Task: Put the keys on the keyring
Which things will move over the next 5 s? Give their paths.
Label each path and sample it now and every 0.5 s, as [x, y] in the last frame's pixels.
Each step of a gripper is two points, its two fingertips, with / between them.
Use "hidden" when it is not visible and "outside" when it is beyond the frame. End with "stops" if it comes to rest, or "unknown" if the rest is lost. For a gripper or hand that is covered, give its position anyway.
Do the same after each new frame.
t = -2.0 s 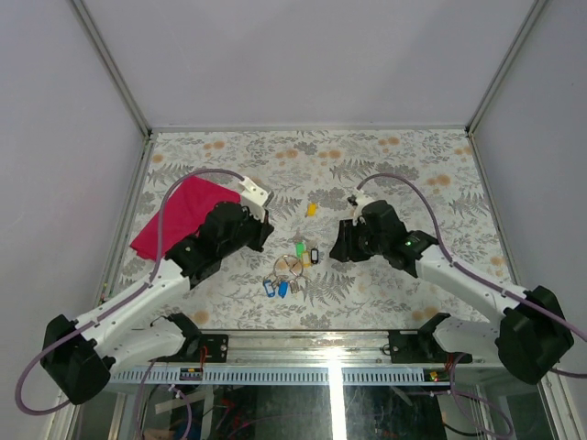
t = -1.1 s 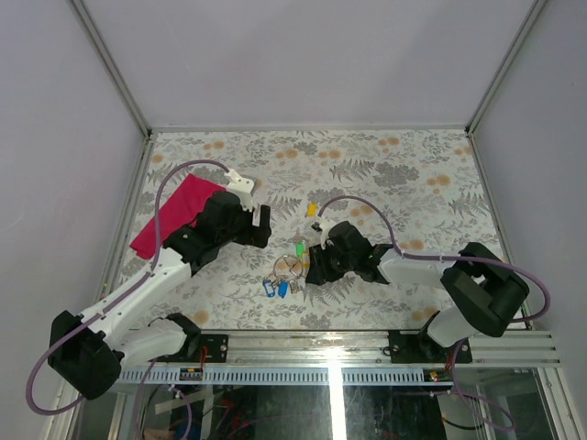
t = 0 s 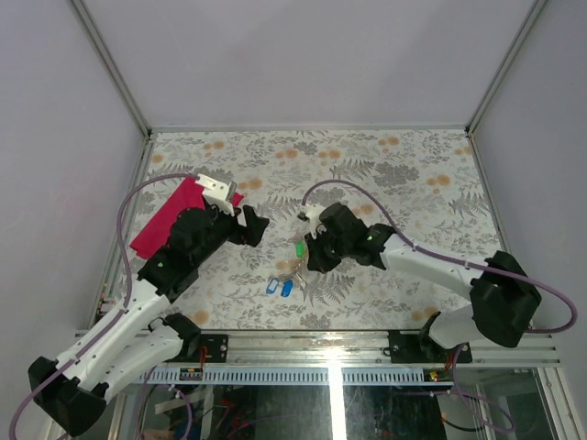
large metal keyring: [300, 263] [310, 253] [314, 251] [313, 252] [311, 254] [308, 254] [307, 254] [307, 254] [302, 245] [288, 236] [273, 228]
key with blue label tag: [273, 284] [303, 267] [317, 269] [312, 272] [306, 277] hidden hidden hidden [299, 265] [289, 258] [279, 251]
key with plain blue tag: [287, 287] [306, 269] [320, 270] [314, 274] [308, 278] hidden hidden hidden [301, 266] [291, 259] [282, 252]
robot's left gripper: [242, 209]/[268, 218] [249, 203]/[272, 223] [272, 218]/[290, 247] [292, 232]/[303, 257] [306, 245]/[313, 268] [309, 239]/[314, 253] [312, 243]/[315, 251] [312, 249]/[313, 252] [305, 236]/[307, 239] [291, 220]/[293, 222] [268, 209]/[270, 210]
robot's right gripper: [310, 267]/[310, 267] [317, 252]/[317, 252] [323, 253]/[323, 253] [319, 251]/[319, 251] [319, 251]/[319, 251] [317, 254]/[317, 254] [316, 255]/[316, 255] [315, 254]/[317, 252] [336, 230]/[346, 222] [336, 234]/[345, 230] [328, 249]/[337, 248]

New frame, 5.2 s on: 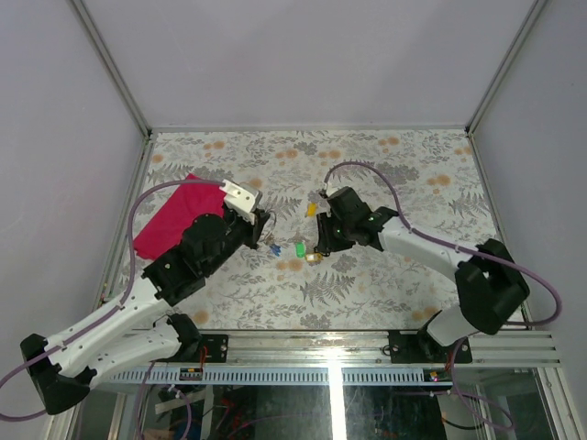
large metal keyring: [266, 224] [262, 222] [261, 221] [260, 221] [260, 221] [260, 221] [263, 220] [268, 216] [271, 212] stops
key with blue label tag: [274, 247] [265, 245] [263, 245] [260, 245] [261, 245] [262, 246] [264, 244] [268, 241] [271, 238] stops
key with plain blue tag: [277, 248] [267, 246] [265, 246] [262, 246] [263, 247] [264, 247] [267, 245] [271, 242] stops
key with green tag: [300, 247] [300, 247] [300, 247] [300, 247] [299, 246] [297, 243] [303, 226] [305, 214] [298, 210] [293, 196] [286, 205]
robot's left gripper: [266, 211]/[268, 212] [258, 209]/[261, 210] [259, 210]/[261, 211] [260, 210]/[263, 211] [261, 211]/[263, 212] [261, 211]/[263, 212] [261, 210]/[263, 211] [267, 204]/[269, 206] [270, 199]/[272, 200] stops
robot's right gripper: [320, 249]/[328, 247] [300, 234]/[308, 230] [299, 239]/[306, 237] [300, 242]/[304, 241] [300, 241]/[300, 241] [300, 237]/[300, 237] [305, 223]/[305, 223] [311, 207]/[311, 207] [292, 215]/[292, 215] [290, 197]/[290, 197] [284, 201]/[284, 201]

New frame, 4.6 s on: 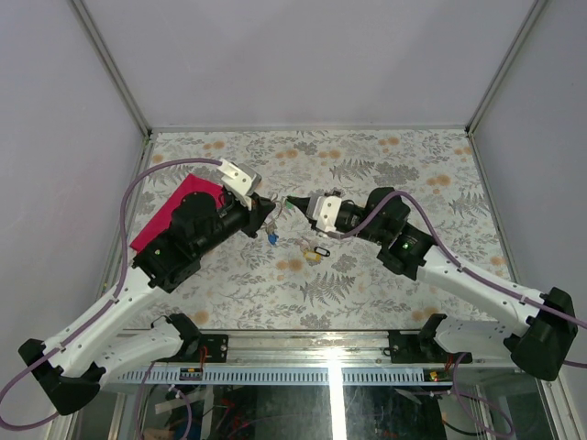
large metal keyring: [272, 210] [273, 210] [274, 211] [274, 211] [275, 211] [275, 210] [275, 210] [278, 212] [280, 217] [283, 224] [285, 230]
key with blue label tag: [271, 237] [272, 238] [273, 239] [274, 239] [275, 239] [275, 238] [276, 238] [278, 239] [279, 243] [280, 250] [280, 256]
key with plain blue tag: [273, 238] [275, 239] [276, 239] [277, 239] [277, 239] [278, 239] [279, 238] [280, 240] [282, 243] [283, 251] [283, 257]
key with green tag: [288, 203] [286, 205] [284, 207] [282, 210] [282, 209] [282, 209] [283, 208] [286, 206] [288, 209] [286, 215] [280, 231]
robot's left gripper: [271, 200]/[274, 202] [272, 200]/[275, 202] [274, 202]/[276, 203] [274, 202]/[276, 203] [275, 202]/[277, 204] [276, 202]/[278, 204] [277, 202]/[279, 204] [279, 206]/[281, 207] [282, 211]/[284, 213] [285, 219]/[287, 221] [287, 224]/[288, 226]
robot's right gripper: [288, 198]/[288, 198] [284, 201]/[284, 201] [283, 201]/[283, 201] [282, 202]/[282, 202] [281, 204]/[281, 204] [282, 202]/[282, 202] [284, 200]/[284, 200] [286, 196]/[286, 196] [288, 199]/[288, 199] [288, 203]/[288, 200] [292, 216]/[295, 204]

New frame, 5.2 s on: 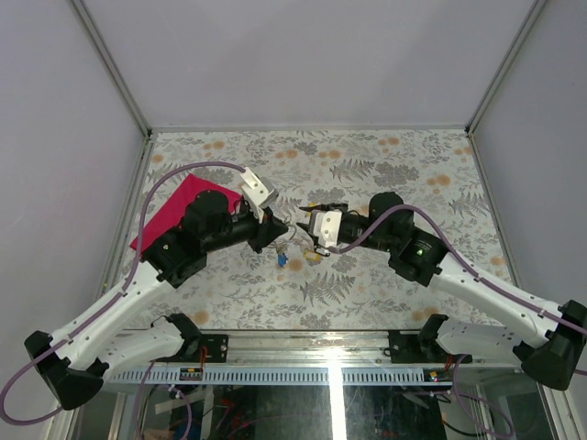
large metal keyring: [285, 232] [288, 236] [286, 236] [282, 242] [289, 241] [297, 240] [305, 239] [307, 240] [302, 236] [295, 230] [285, 217]
key with blue label tag: [281, 258] [286, 258] [283, 259] [281, 267] [289, 267] [301, 266] [308, 262] [307, 266] [301, 264] [293, 261] [285, 245]
key with plain blue tag: [283, 258] [289, 258] [286, 259] [284, 267] [293, 266] [304, 265] [311, 261] [311, 265] [305, 263] [297, 260] [289, 244]
key with green tag: [278, 236] hidden hidden hidden [276, 252] [280, 250] [286, 248] [282, 255] [274, 255] [265, 257] [262, 241]
robot's left gripper: [286, 225]/[288, 227] [288, 226]/[290, 228] [288, 228]/[289, 230] [288, 228]/[290, 230] [281, 225]/[283, 228] [271, 217]/[278, 223] [280, 217]/[290, 229] [294, 227]/[302, 240] [300, 235]/[300, 236] [286, 228]/[286, 229] [276, 214]/[277, 215]
robot's right gripper: [297, 222]/[299, 208] [302, 237]/[306, 220] [293, 242]/[299, 224] [289, 233]/[289, 232] [296, 230]/[296, 230] [310, 228]/[310, 228] [314, 229]/[314, 229] [312, 230]/[312, 230] [311, 230]/[312, 227] [318, 245]/[323, 228] [307, 244]/[311, 230]

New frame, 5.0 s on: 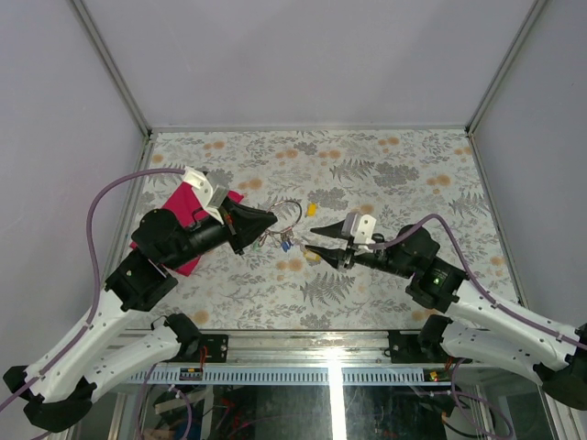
large metal keyring: [284, 216] [283, 215] [284, 215] [284, 215] [285, 216] [286, 216] [286, 216] [286, 218] [286, 220] [290, 225] [309, 244]
key with blue label tag: [284, 244] [283, 244] [287, 247] [287, 247] [286, 246] [287, 246] [286, 247] [287, 248] [288, 250] [291, 255] [305, 271]
key with plain blue tag: [288, 243] [287, 243] [291, 246] [291, 246] [289, 244] [291, 244] [290, 245] [291, 247] [291, 249] [295, 253] [309, 271]
key with green tag: [262, 240] [266, 244] [264, 245] [265, 245] [260, 245] [262, 245] [268, 246] [266, 246] [264, 247] [268, 252] [301, 268]
robot's left gripper: [276, 214]/[276, 215] [275, 213]/[275, 214] [275, 213]/[276, 214] [275, 213]/[276, 214] [276, 214]/[277, 214] [278, 214]/[278, 215] [278, 214]/[279, 215] [278, 213]/[279, 214] [278, 214]/[279, 215] [277, 219]/[279, 221] [277, 225]/[285, 232]
robot's right gripper: [306, 244]/[311, 230] [295, 240]/[299, 230] [293, 237]/[296, 231] [293, 237]/[296, 230] [292, 235]/[295, 229] [294, 231]/[297, 226] [292, 228]/[296, 219] [290, 227]/[293, 222] [296, 225]/[296, 225] [309, 226]/[309, 226] [324, 252]/[324, 252]

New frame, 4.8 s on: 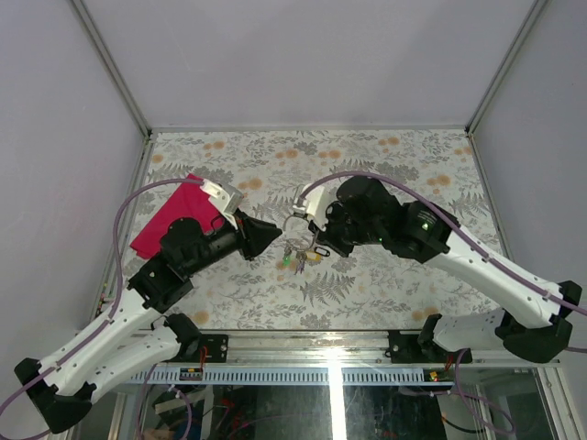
large metal keyring: [300, 233] [324, 261] [323, 266] [325, 269] [328, 270] [327, 270] [327, 270] [319, 261] [309, 246] [303, 239] [303, 238]
key with blue label tag: [298, 265] [315, 281] [312, 291] hidden hidden [331, 287] hidden [313, 284] [306, 274] [300, 270] [302, 269]
key with plain blue tag: [302, 264] [319, 282] [315, 289] hidden hidden [334, 287] hidden [316, 282] [308, 271] stops
key with green tag: [286, 258] [324, 283] [319, 286] hidden hidden hidden hidden [328, 278] [316, 265] [312, 259] [312, 258]
robot's left gripper: [278, 226]/[281, 229] [275, 224]/[290, 237] [293, 238]/[308, 264] [315, 250]/[329, 278] [319, 246]/[332, 267] [327, 250]/[335, 264] [333, 262]/[334, 264] [321, 255]/[322, 257] [304, 239]/[306, 240] [298, 233]/[299, 234] [298, 232]/[300, 233]
robot's right gripper: [318, 240]/[318, 240] [330, 262]/[330, 262] [331, 259]/[331, 259] [331, 265]/[331, 265] [334, 271]/[334, 271] [336, 272]/[336, 272] [335, 274]/[337, 271] [334, 254]/[343, 243] [334, 239]/[342, 223] [312, 242]/[317, 228] [303, 246]/[305, 236]

